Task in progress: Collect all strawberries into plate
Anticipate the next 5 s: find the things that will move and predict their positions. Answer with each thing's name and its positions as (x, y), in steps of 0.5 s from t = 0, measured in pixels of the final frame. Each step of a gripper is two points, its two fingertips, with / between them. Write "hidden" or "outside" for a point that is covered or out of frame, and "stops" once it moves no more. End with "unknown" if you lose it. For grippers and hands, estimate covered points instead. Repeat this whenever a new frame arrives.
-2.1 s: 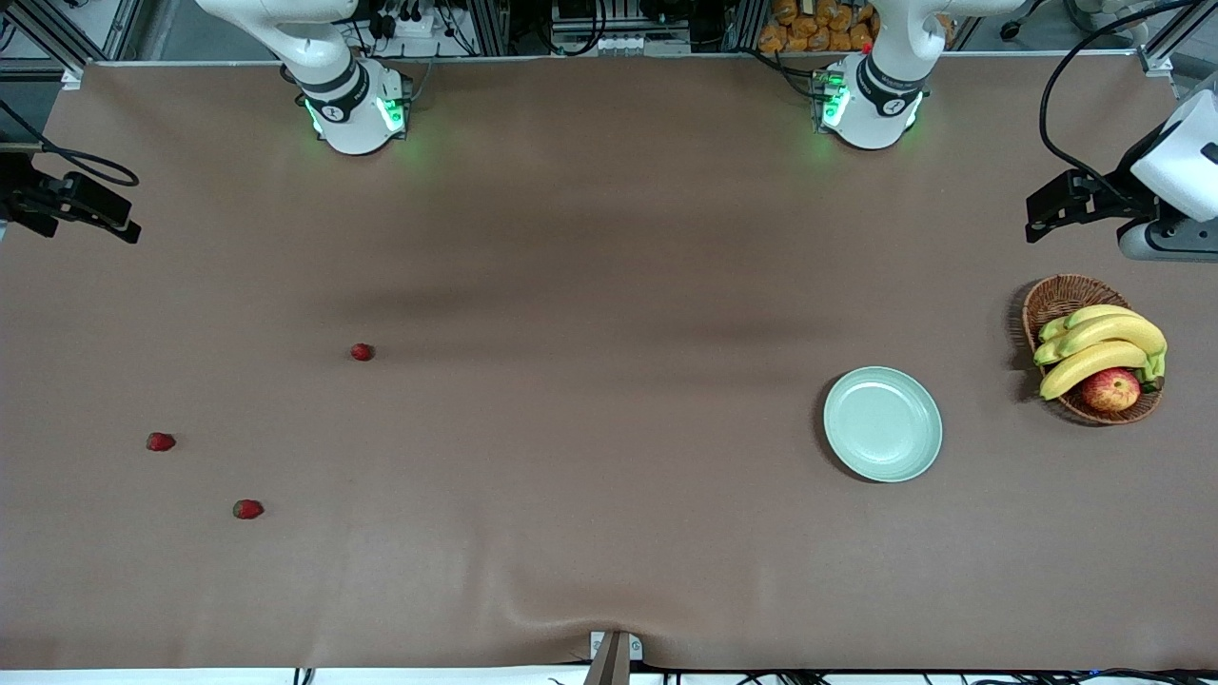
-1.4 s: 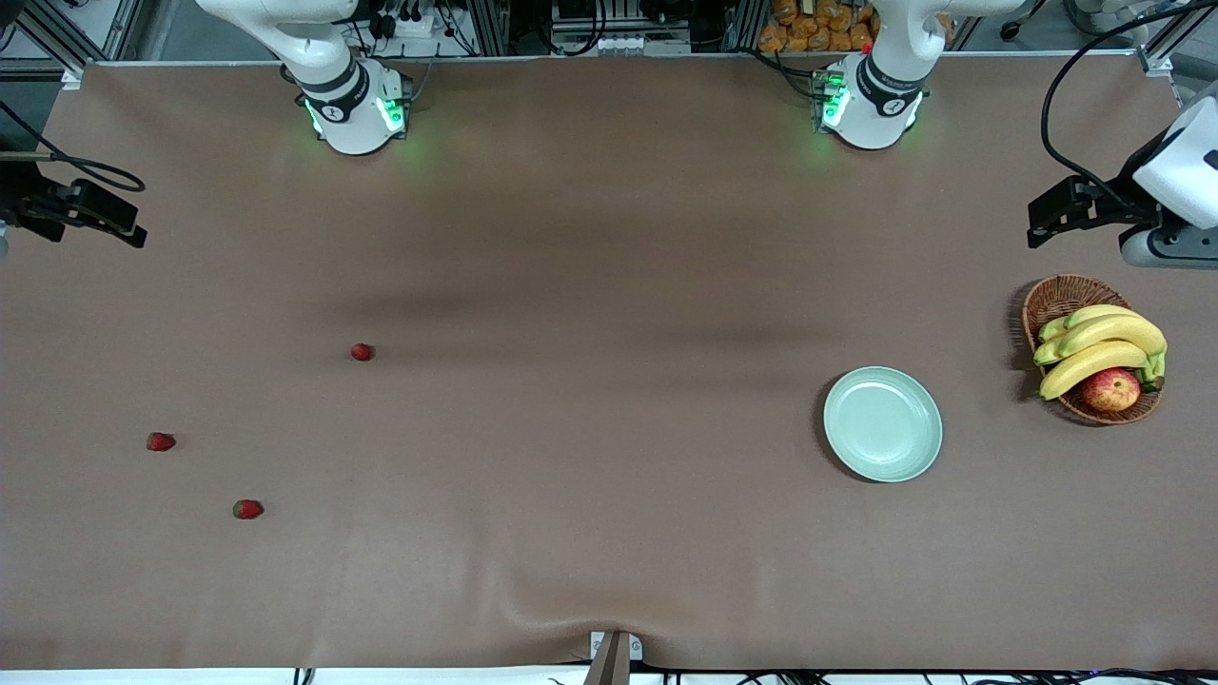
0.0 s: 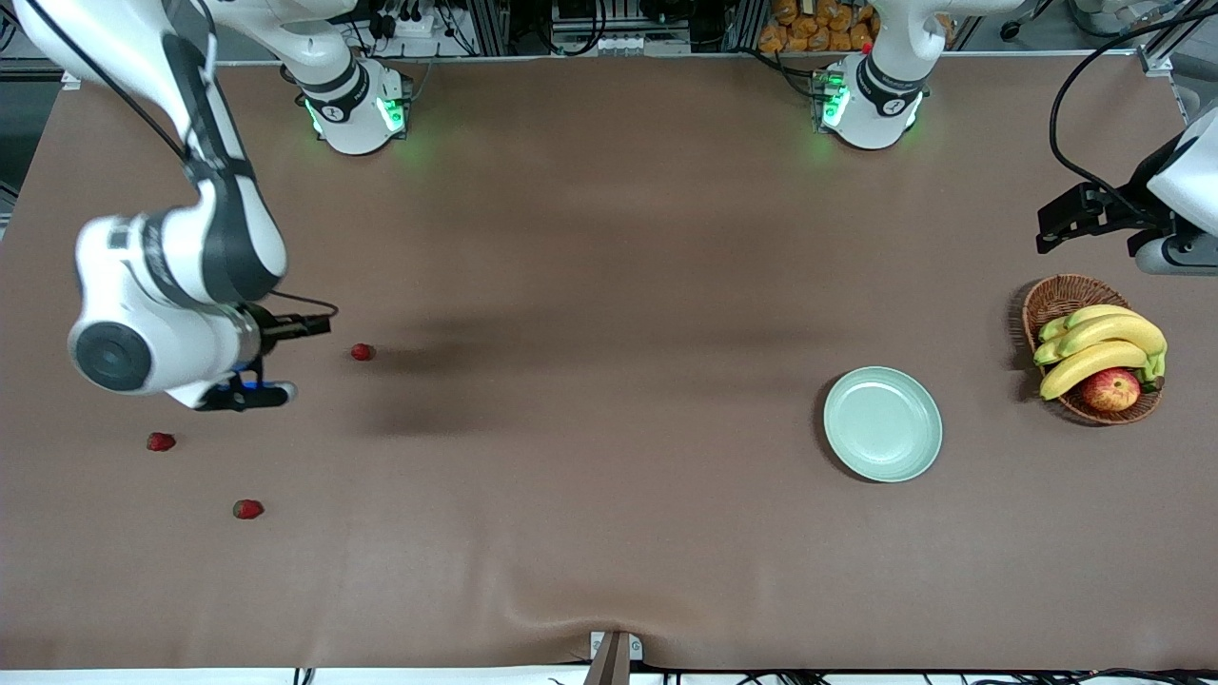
red strawberry: (362, 352) (362, 352) hidden hidden hidden hidden (407, 428) hidden hidden hidden hidden
robot's left gripper: (1041, 248)/(1125, 250) (1041, 248)/(1125, 250) (1040, 248)/(1124, 250) (1040, 248)/(1123, 250) (1038, 248)/(1122, 250) (1041, 249)/(1125, 251) (1036, 255)/(1118, 257) (1037, 259)/(1118, 260) (1033, 260)/(1113, 261) (1034, 263)/(1113, 264) (1028, 268)/(1106, 269)
robot's right gripper: (264, 326)/(322, 322) (311, 347)/(361, 344) (333, 348)/(379, 348) (340, 347)/(379, 348) (353, 349)/(369, 349) (340, 390)/(357, 390) (389, 426)/(409, 422) (494, 430)/(512, 423) (584, 416)/(600, 407) (638, 412)/(652, 402) (635, 418)/(664, 397)

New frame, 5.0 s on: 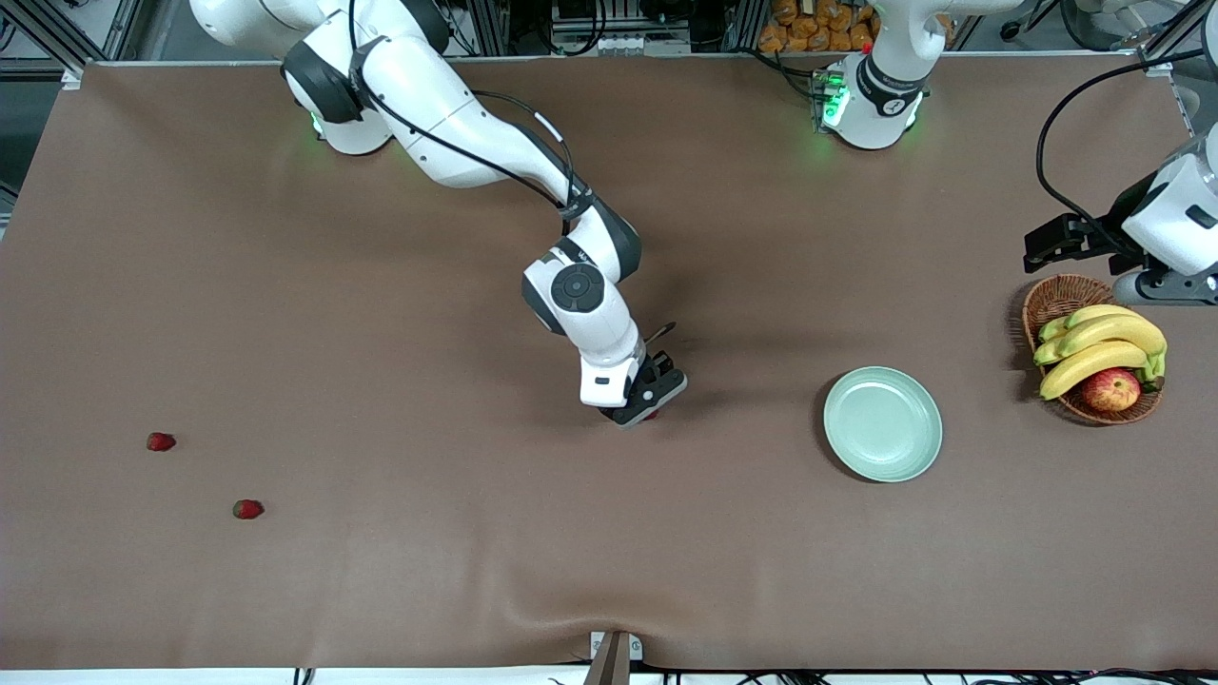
red strawberry: hidden (651, 409) (651, 409) (651, 409) hidden hidden hidden hidden hidden hidden (885, 460)
robot's left gripper: (1028, 268)/(1107, 268) (939, 314)/(1012, 315) (747, 398)/(807, 389) (651, 427)/(700, 409) (619, 419)/(659, 401) (631, 416)/(653, 406) (654, 417)/(669, 410) (746, 438)/(762, 428) (885, 442)/(903, 434) (879, 438)/(902, 426) (871, 451)/(917, 425)
robot's right gripper: (635, 417)/(663, 397) (606, 430)/(653, 400) (486, 473)/(542, 451) (310, 520)/(369, 499) (222, 526)/(277, 494) (206, 551)/(251, 505) (223, 543)/(258, 495) (231, 536)/(264, 489) (235, 533)/(268, 486) (249, 520)/(260, 504) (244, 529)/(256, 513)

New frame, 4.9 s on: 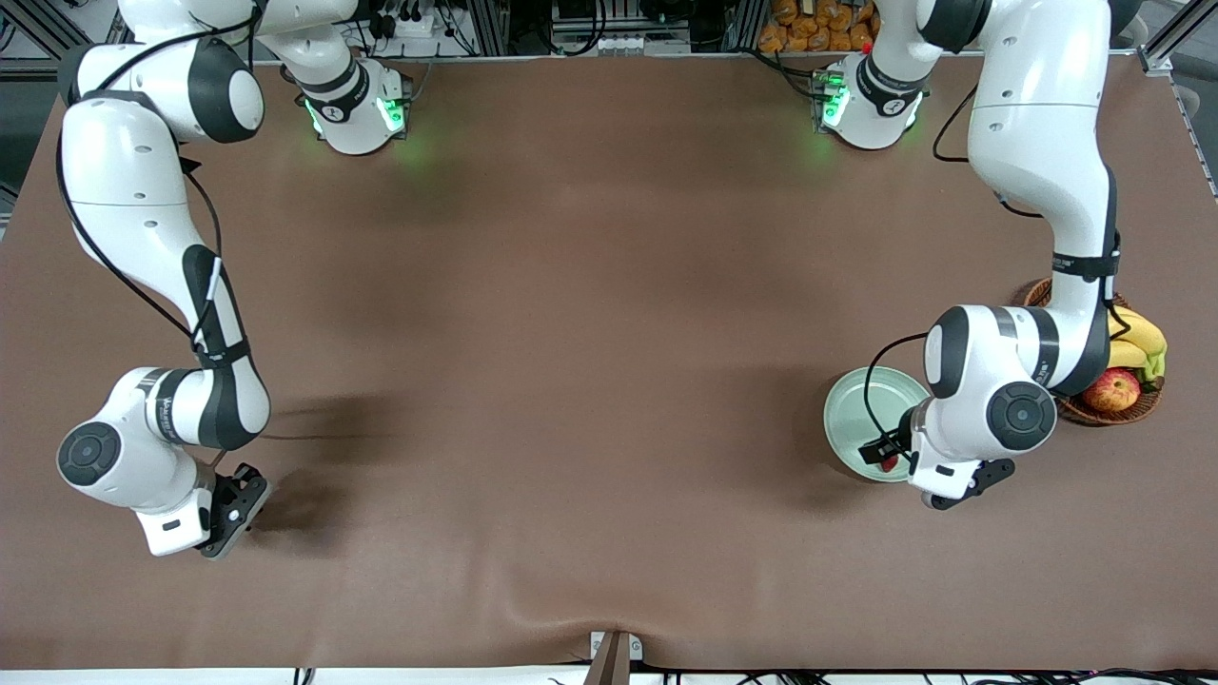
robot's left gripper: (871, 449)/(917, 424) (880, 436)/(931, 410) (886, 368)/(944, 343) (877, 342)/(937, 320) (859, 340)/(920, 319) (826, 341)/(885, 317) (778, 371)/(832, 343) (667, 417)/(709, 389) (640, 435)/(667, 415) (635, 437)/(657, 420) (640, 436)/(654, 426)
robot's right gripper: (245, 525)/(257, 509) (328, 541)/(337, 523) (483, 505)/(490, 487) (605, 455)/(611, 438) (640, 434)/(646, 418) (640, 438)/(651, 408) (618, 462)/(639, 413) (487, 525)/(523, 477) (318, 563)/(369, 524) (211, 512)/(271, 483) (137, 463)/(195, 446)

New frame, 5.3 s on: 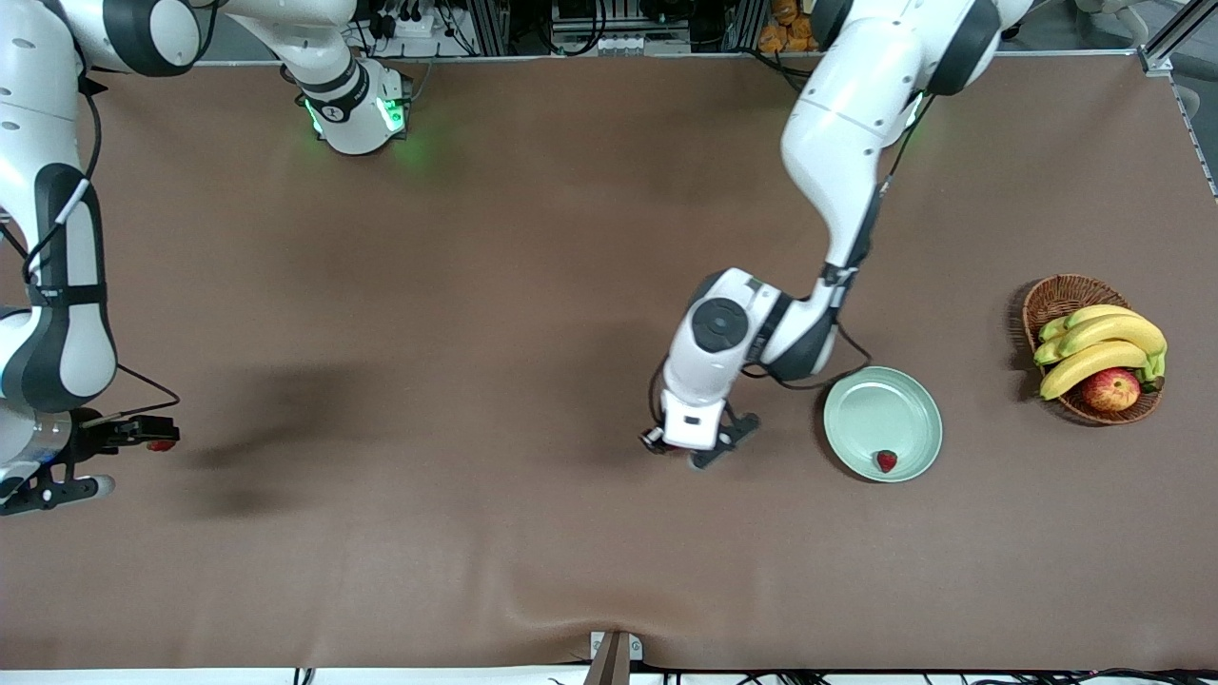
robot's left gripper: (660, 448)/(674, 438) (797, 451)/(815, 442) (887, 423)/(906, 419) (884, 423)/(927, 414) (934, 418)/(994, 406) (975, 402)/(1041, 388) (989, 380)/(1058, 366) (986, 379)/(1054, 365) (979, 378)/(1047, 364) (963, 366)/(1029, 353) (874, 382)/(936, 376)
robot's right gripper: (118, 447)/(175, 435) (118, 450)/(171, 443) (125, 439)/(175, 440) (133, 439)/(181, 441) (149, 439)/(175, 440) (160, 450)/(179, 449) (253, 494)/(273, 486) (390, 496)/(408, 483) (547, 462)/(561, 444) (618, 426)/(628, 409) (629, 421)/(649, 389)

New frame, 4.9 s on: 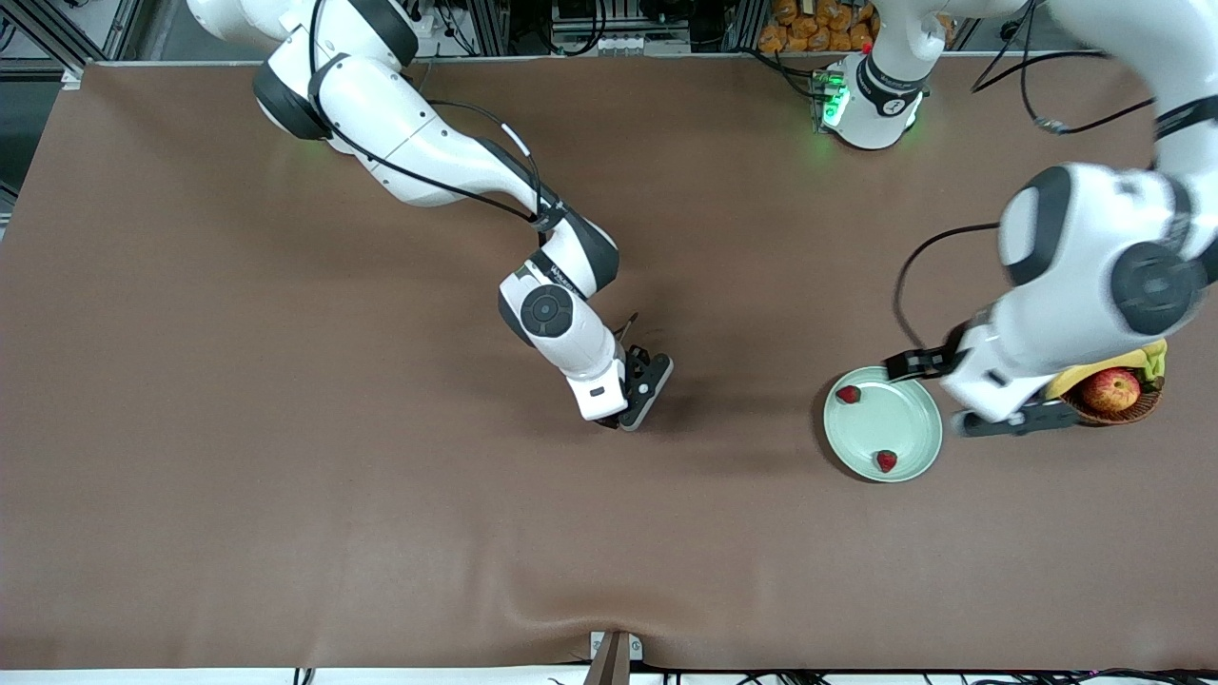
robot's left gripper: (897, 375)/(960, 368) (765, 410)/(821, 398) (655, 422)/(697, 394) (631, 421)/(660, 391) (622, 415)/(648, 390) (620, 410)/(643, 389) (617, 404)/(636, 388) (625, 403)/(640, 391) (700, 422)/(717, 409) (824, 426)/(844, 416) (881, 416)/(903, 409)
robot's right gripper: (629, 418)/(645, 391) (587, 451)/(620, 407) (431, 479)/(483, 437) (199, 404)/(271, 376) (113, 295)/(190, 289) (75, 252)/(147, 255) (67, 250)/(142, 255) stops

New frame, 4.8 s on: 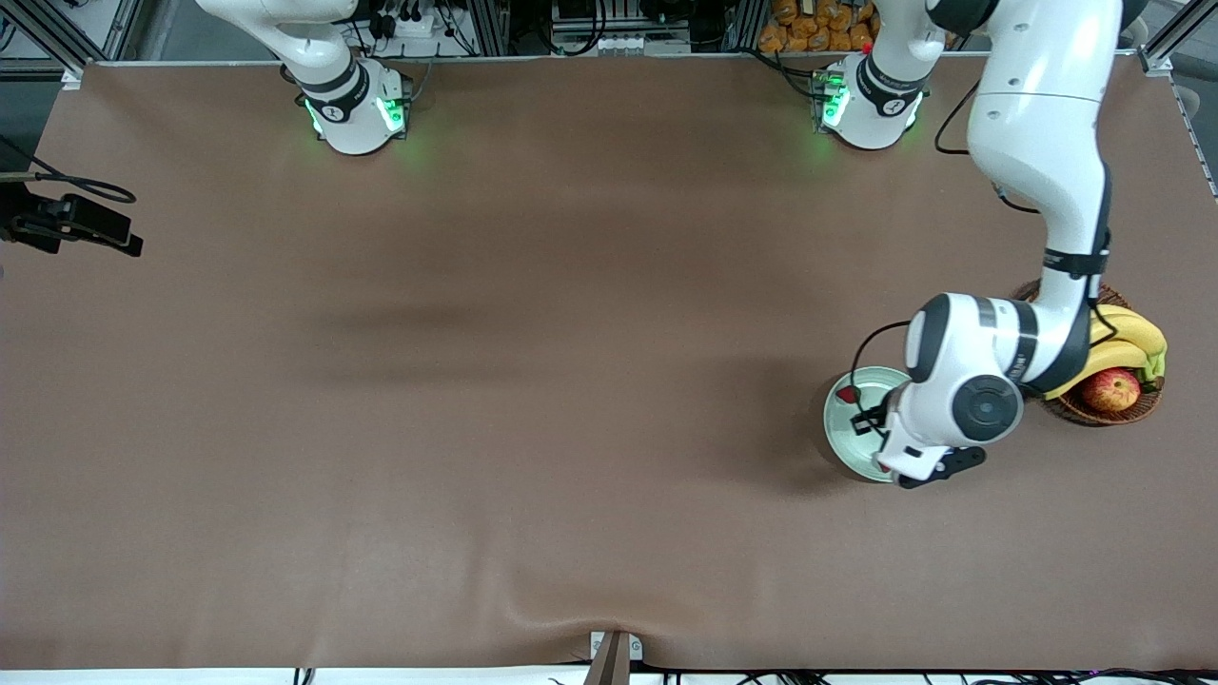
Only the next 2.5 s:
robot's left gripper: (866, 417)/(886, 410) (881, 425)/(926, 410) (949, 420)/(1008, 400) (974, 376)/(1039, 356) (1008, 309)/(1085, 301) (1045, 269)/(1125, 266)

